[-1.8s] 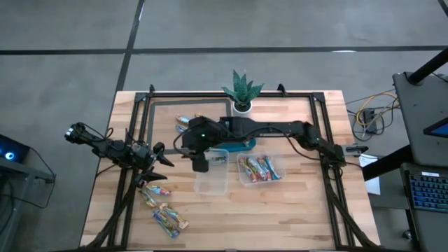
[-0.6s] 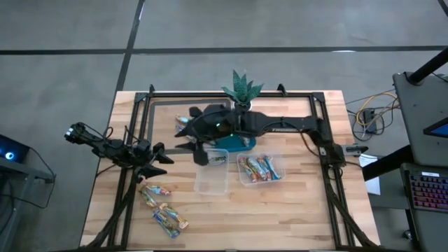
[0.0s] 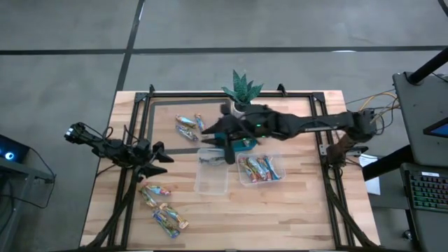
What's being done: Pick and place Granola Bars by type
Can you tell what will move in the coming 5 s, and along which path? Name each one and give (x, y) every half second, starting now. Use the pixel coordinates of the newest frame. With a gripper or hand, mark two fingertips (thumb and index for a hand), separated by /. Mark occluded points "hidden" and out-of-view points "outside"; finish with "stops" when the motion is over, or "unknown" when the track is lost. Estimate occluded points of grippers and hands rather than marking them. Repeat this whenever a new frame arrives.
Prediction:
blue and red granola bar: (158, 190) (158, 190) (158, 190) (158, 190) (158, 190) (158, 190) (158, 189) (160, 188) (168, 185) (197, 160) (212, 134)
human hand: outside outside outside outside outside outside outside outside (55, 167)/(59, 178) (57, 83)/(61, 94) (22, 15)/(29, 21)
robot's left gripper: (173, 162)/(168, 171) (173, 153)/(167, 162) (172, 151)/(170, 163) (170, 168)/(167, 180) (163, 182)/(160, 193) (164, 187)/(162, 197) (162, 188)/(159, 197) (163, 189)/(163, 191) (175, 187)/(175, 187) (203, 160)/(203, 160) (217, 133)/(217, 133)
robot's right gripper: (201, 141)/(201, 134) (222, 141)/(222, 135) (224, 146)/(224, 140) (224, 149)/(224, 142) (226, 154)/(224, 147) (230, 155)/(228, 148) (235, 150)/(234, 143) (236, 150)/(235, 144) (241, 142)/(240, 136) (248, 129)/(248, 118) (229, 127)/(229, 114)

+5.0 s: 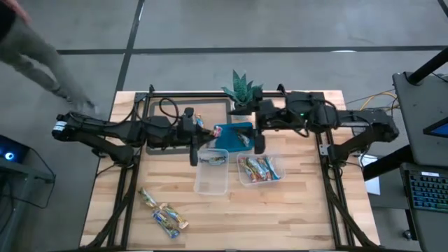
blue and red granola bar: (212, 134) (213, 130) (213, 129) (214, 129) (222, 132) (230, 136) (240, 142) (245, 152) (244, 159) (243, 166) (244, 171)
robot's left gripper: (217, 133)/(217, 133) (216, 125)/(216, 125) (216, 125)/(216, 125) (216, 125)/(216, 125) (214, 125)/(215, 131) (207, 128)/(208, 137) (203, 134)/(204, 143) (200, 133)/(200, 143) stops
robot's right gripper: (229, 127)/(229, 114) (213, 133)/(213, 120) (213, 131)/(213, 121) (213, 128)/(213, 124) (216, 129)/(216, 125) (227, 133)/(227, 132) (236, 138)/(236, 137) (241, 143)/(242, 142) (244, 146)/(245, 146) (239, 155)/(240, 155) (240, 162)/(240, 162)

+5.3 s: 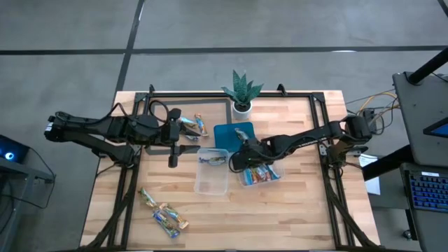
robot's left gripper: (199, 134)/(199, 143) (199, 136)/(199, 145) (201, 138)/(200, 147) (200, 125)/(202, 133) (199, 123)/(202, 130) (198, 121)/(202, 128) (195, 114)/(200, 119) (197, 112)/(201, 118) (201, 120)/(203, 126) (203, 115)/(202, 122) (199, 113)/(196, 119)
robot's right gripper: (242, 164)/(244, 164) (235, 155)/(241, 152) (239, 144)/(243, 138) (254, 155)/(254, 147) (272, 155)/(270, 147) (280, 148)/(279, 141) stops

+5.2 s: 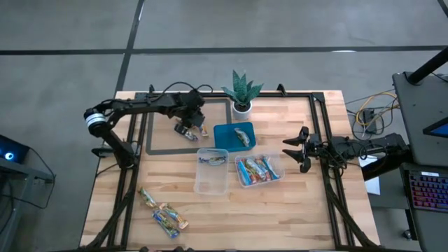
robot's left gripper: (199, 115)/(195, 121) (204, 123)/(200, 128) (205, 128)/(202, 131) (204, 129)/(204, 129) (204, 124)/(204, 124) (207, 115)/(207, 115) (217, 122)/(217, 122) (227, 130)/(227, 130) (235, 135)/(235, 135) (238, 140)/(238, 140) (240, 141)/(239, 142)

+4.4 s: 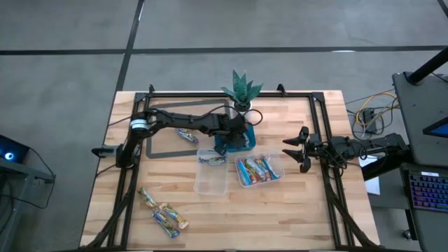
robot's left gripper: (238, 139)/(238, 139) (239, 142)/(239, 142) (240, 136)/(238, 140) (231, 122)/(230, 126) (208, 125)/(207, 130) (190, 163)/(187, 168) (177, 201)/(174, 207) (172, 210)/(165, 219) (175, 212)/(169, 221) (176, 212)/(171, 220) (175, 214)/(173, 216)

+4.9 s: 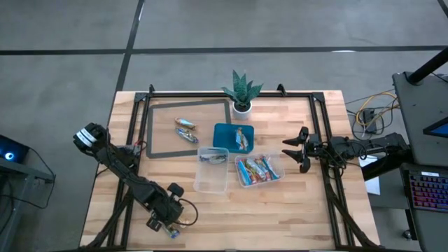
yellow granola bar: (174, 216) (183, 211) (192, 206) (212, 178) (228, 140) (232, 137) (233, 136) (233, 137) (233, 137) hidden hidden
robot's left gripper: (174, 214)/(172, 217) (179, 212)/(179, 213) (191, 206)/(191, 207) (210, 178)/(210, 179) (226, 145)/(226, 145) (234, 134)/(234, 134) (232, 136)/(232, 136) (233, 138)/(234, 138) (232, 136)/(235, 136) (229, 133)/(236, 133) (242, 124)/(247, 129)

